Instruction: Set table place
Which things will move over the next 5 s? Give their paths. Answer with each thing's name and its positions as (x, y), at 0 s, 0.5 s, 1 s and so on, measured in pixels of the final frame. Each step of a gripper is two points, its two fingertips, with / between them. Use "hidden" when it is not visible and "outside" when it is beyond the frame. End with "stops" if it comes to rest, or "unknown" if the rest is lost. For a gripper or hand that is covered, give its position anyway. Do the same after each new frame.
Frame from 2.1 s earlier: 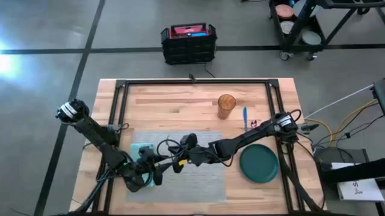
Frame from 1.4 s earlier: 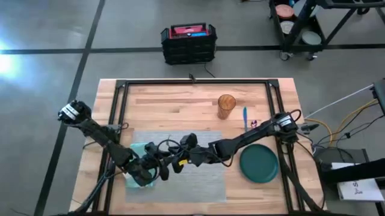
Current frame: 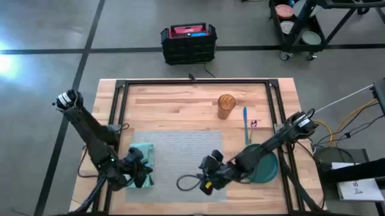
grey placemat: (176, 166) (177, 166) (173, 167) (170, 167) stops
teal cloth napkin: (140, 165) (140, 165) (136, 165) (134, 164) stops
iridescent fork: (147, 170) (135, 166) hidden hidden hidden hidden hidden hidden hidden hidden (132, 163)
left gripper: (151, 169)/(152, 171) (137, 165)/(139, 167) (132, 164)/(134, 166) (130, 163)/(132, 165) (130, 163)/(132, 164) (129, 163)/(132, 164) (129, 162)/(133, 164) (128, 161)/(133, 163) (127, 161)/(134, 164) stops
right gripper: (201, 163)/(199, 168) (199, 175)/(196, 179) stops

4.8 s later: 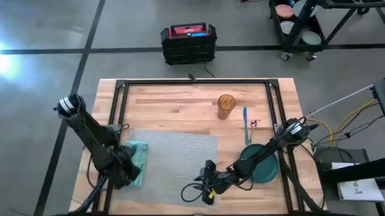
grey placemat: (168, 167) (168, 167) (168, 167) (168, 167) (168, 167) (170, 166) (177, 165) (185, 164) stops
teal cloth napkin: (132, 163) (132, 163) (132, 163) (132, 163) (132, 163) (135, 164) (142, 165) (150, 165) stops
iridescent fork: (132, 163) (132, 163) (132, 163) (132, 163) (132, 163) (134, 164) (141, 165) (149, 165) stops
left gripper: (125, 162)/(132, 165) (124, 163)/(132, 166) (125, 164)/(132, 167) (125, 164)/(133, 167) (125, 166)/(133, 169) (129, 168)/(136, 171) (133, 169)/(140, 172) (137, 168)/(143, 172) (146, 168)/(149, 171) (152, 169)/(154, 173) (153, 170)/(154, 173)
right gripper: (197, 176)/(194, 180) (197, 176)/(194, 180) (197, 176)/(194, 180) (197, 176)/(194, 180) (198, 175)/(195, 180) (205, 173)/(202, 177) (218, 169)/(215, 173) (229, 165)/(226, 169) (236, 155)/(232, 159) (237, 134)/(233, 138) (245, 129)/(240, 132)

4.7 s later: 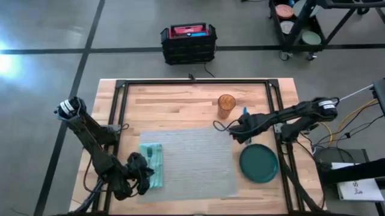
iridescent spoon: (252, 131) (252, 131) (252, 131) (252, 131) (251, 131) (250, 129) (248, 128) (243, 132) hidden hidden hidden
right gripper: (241, 130)/(236, 133) (248, 129)/(242, 131) (254, 128)/(247, 130) (254, 130)/(248, 131) (253, 130)/(250, 131) (251, 128)/(248, 128) (249, 126)/(246, 127) (244, 130)/(241, 131) (230, 147)/(227, 148) (229, 149)/(226, 150) (228, 151)/(225, 152)

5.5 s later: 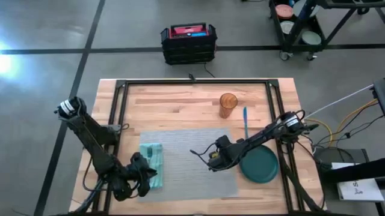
left gripper: (156, 170)/(157, 174) (156, 171)/(157, 174) (156, 171)/(158, 174) (157, 172)/(158, 175) (157, 173)/(158, 176) (157, 173)/(158, 176) (161, 166)/(162, 169) (163, 163)/(164, 166) (165, 156)/(167, 160) (171, 157)/(172, 160) (171, 157)/(172, 160)
right gripper: (226, 154)/(223, 154) (226, 154)/(223, 154) (226, 154)/(223, 154) (226, 154)/(222, 155) (226, 154)/(221, 155) (227, 152)/(221, 153) (229, 143)/(223, 145) (235, 143)/(229, 145) (233, 154)/(227, 157) (235, 160)/(229, 163) (235, 162)/(229, 165)

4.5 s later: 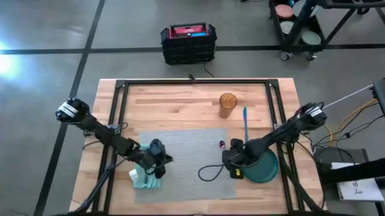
dark green plate: (259, 163) (259, 163) (259, 163) (259, 163) (240, 159) (222, 155) (198, 150) (188, 149) (186, 152) stops
left gripper: (171, 157)/(172, 160) (171, 157)/(172, 160) (173, 157)/(174, 160) (174, 157)/(175, 160) (174, 156)/(175, 159) (174, 156)/(174, 159) (167, 154)/(167, 158) (160, 152)/(161, 156) stops
right gripper: (235, 160)/(229, 163) (235, 162)/(229, 165) (244, 166)/(239, 169) (253, 169)/(250, 173) (242, 168)/(239, 172) (231, 166)/(228, 170) (210, 162)/(207, 165) (198, 162)/(195, 165) (196, 164)/(192, 167) (222, 152)/(216, 155) (244, 139)/(238, 142)

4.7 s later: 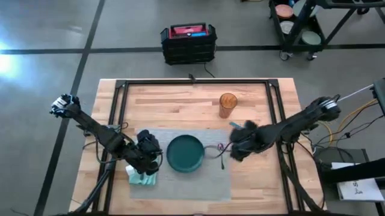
iridescent blue knife: (249, 131) (249, 131) (248, 133) (244, 138) (238, 148) (233, 157) (233, 163) stops
left gripper: (161, 150)/(162, 154) (162, 150)/(163, 154) (162, 150)/(163, 154) (164, 151)/(164, 155) (170, 158)/(171, 161) (190, 172)/(191, 176) (211, 180)/(211, 184) (230, 179)/(230, 184) (232, 174)/(234, 180) (234, 168)/(236, 175) (232, 169)/(234, 176)
right gripper: (238, 143)/(232, 146) (248, 136)/(242, 140) (251, 133)/(249, 135) (247, 139)/(244, 141) (242, 152)/(240, 154) (237, 161)/(234, 163) (237, 166)/(234, 168) (243, 164)/(238, 168) (251, 171)/(248, 175) (247, 174)/(244, 177) (244, 174)/(241, 178)

